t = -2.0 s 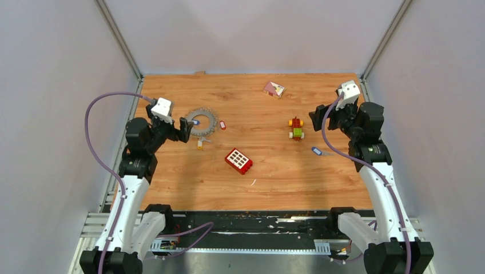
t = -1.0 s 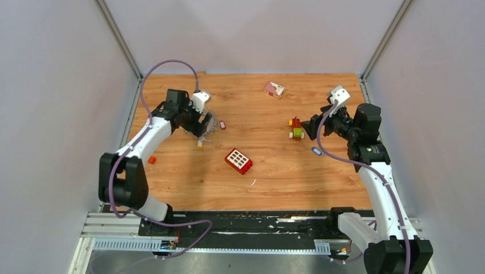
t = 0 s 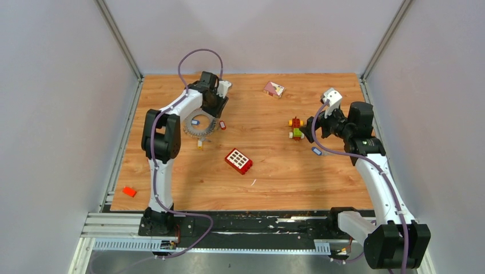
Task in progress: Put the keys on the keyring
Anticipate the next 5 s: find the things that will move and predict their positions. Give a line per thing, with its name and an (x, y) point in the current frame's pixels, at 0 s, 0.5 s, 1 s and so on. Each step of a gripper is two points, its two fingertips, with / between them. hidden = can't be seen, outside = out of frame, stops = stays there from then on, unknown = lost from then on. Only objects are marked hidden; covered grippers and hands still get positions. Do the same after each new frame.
large metal keyring with tags: (201, 123) (201, 124) (202, 134) (198, 150) (199, 150) (199, 150) (199, 150) (199, 151) (207, 146) (223, 134) (239, 136)
key with red tag: (222, 125) (224, 121) (223, 132) (218, 156) (218, 157) (218, 157) (218, 157) (219, 157) (224, 154) (232, 147) (246, 150)
robot's left gripper: (214, 114)/(220, 117) (216, 119)/(219, 121) (219, 130)/(221, 132) (211, 153)/(214, 157) (213, 133)/(218, 137) (214, 137)/(218, 141) (214, 140)/(218, 143) (216, 143)/(217, 144) (217, 142)/(217, 142) (220, 123)/(220, 123) (247, 117)/(247, 117)
robot's right gripper: (300, 128)/(318, 115) (299, 128)/(316, 115) (298, 130)/(315, 117) (295, 132)/(311, 118) (295, 133)/(311, 118) (295, 134)/(310, 120) (294, 134)/(310, 120) (294, 135)/(310, 121) (292, 136)/(307, 121) (272, 132)/(282, 112) (260, 125)/(265, 107)

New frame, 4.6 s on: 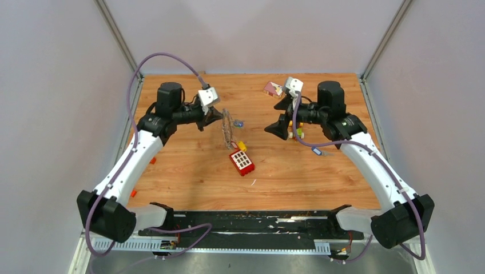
large metal keyring with tags: (228, 130) (243, 138) (257, 147) (265, 153) (266, 152) (267, 153) (265, 154) (259, 149) (258, 158) (260, 156) (267, 158)
key with red tag: (234, 145) (250, 151) (266, 157) (267, 161) (275, 156) (280, 158) (276, 162) (264, 164) (258, 168) (263, 167) (269, 171)
robot's left gripper: (223, 117)/(223, 117) (254, 126)/(254, 126) (259, 132)/(259, 132) (260, 134)/(260, 134) (261, 134)/(261, 134) (261, 135)/(261, 135) (262, 136)/(262, 136) (262, 137)/(262, 137) (262, 138)/(262, 138) (261, 137)/(261, 141) (261, 133)/(261, 142)
robot's right gripper: (266, 128)/(274, 107) (259, 126)/(263, 110) (263, 139)/(265, 126) (263, 139)/(264, 130) (262, 139)/(262, 133) (262, 137)/(262, 134) (262, 139)/(262, 136) (262, 139)/(262, 136) (261, 140)/(261, 139) (266, 140)/(266, 140) (269, 147)/(269, 146)

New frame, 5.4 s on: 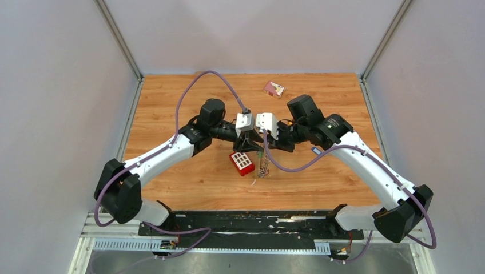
robot's right gripper: (269, 147)/(269, 146) (269, 146)/(269, 146) (269, 146)/(269, 146) (272, 144)/(274, 135) (267, 147)/(268, 139) (265, 143)/(266, 140) (265, 142)/(265, 141) (267, 146)/(267, 145) stops

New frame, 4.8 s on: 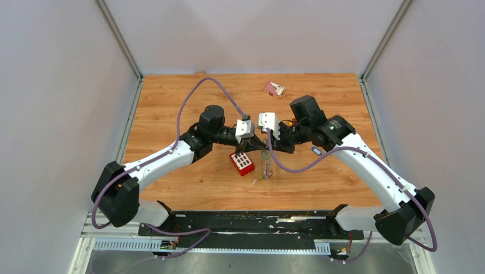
key with red tag: (270, 173) (265, 175) (267, 173) (267, 173) (268, 172) (271, 171) (270, 174) (266, 175) (268, 175) (266, 174) (258, 171)

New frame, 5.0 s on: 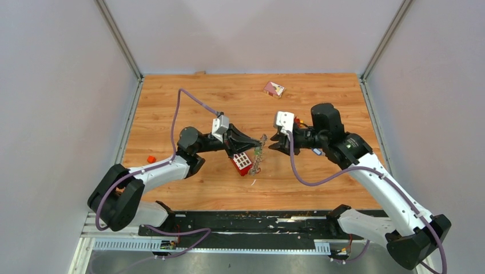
large metal keyring with tags: (258, 154) (263, 159) stops
key with red tag: (257, 170) (266, 174) stops
robot's left gripper: (261, 143)/(261, 143) (262, 145)/(262, 145) (262, 146)/(262, 146) (262, 145)/(262, 148) (261, 142)/(261, 152) (265, 145)/(265, 153) (266, 149)/(266, 153) stops
robot's right gripper: (269, 147)/(270, 140) (264, 149)/(264, 144) (263, 148)/(263, 146) (265, 145)/(265, 144) (271, 149)/(271, 148) stops

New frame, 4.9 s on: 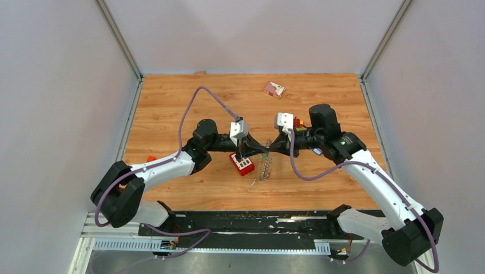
large metal keyring with tags: (266, 160) (266, 161) (266, 161) (266, 161) (265, 161) (268, 160) (278, 153) (300, 131) (328, 118) (336, 120) (343, 121)
key with red tag: (268, 174) (268, 175) (268, 175) (268, 175) (267, 174) (270, 174) (279, 164) (300, 139) (322, 125) (328, 125) (333, 124)
robot's left gripper: (268, 151)/(268, 151) (268, 151)/(268, 151) (268, 152)/(268, 152) (267, 152)/(267, 152) (267, 152)/(267, 152) (268, 149)/(268, 149) (264, 139)/(265, 151) (266, 129)/(269, 145) (291, 139)/(293, 152) (317, 151)/(318, 162) (322, 154)/(324, 162)
robot's right gripper: (269, 149)/(269, 148) (269, 151)/(269, 149) (269, 152)/(269, 150) (268, 152)/(268, 151) (268, 152)/(268, 151) (270, 149)/(270, 149) (277, 146)/(277, 145) (309, 117)/(310, 117) (348, 103)/(348, 103) (359, 107)/(360, 107) (361, 109)/(362, 109)

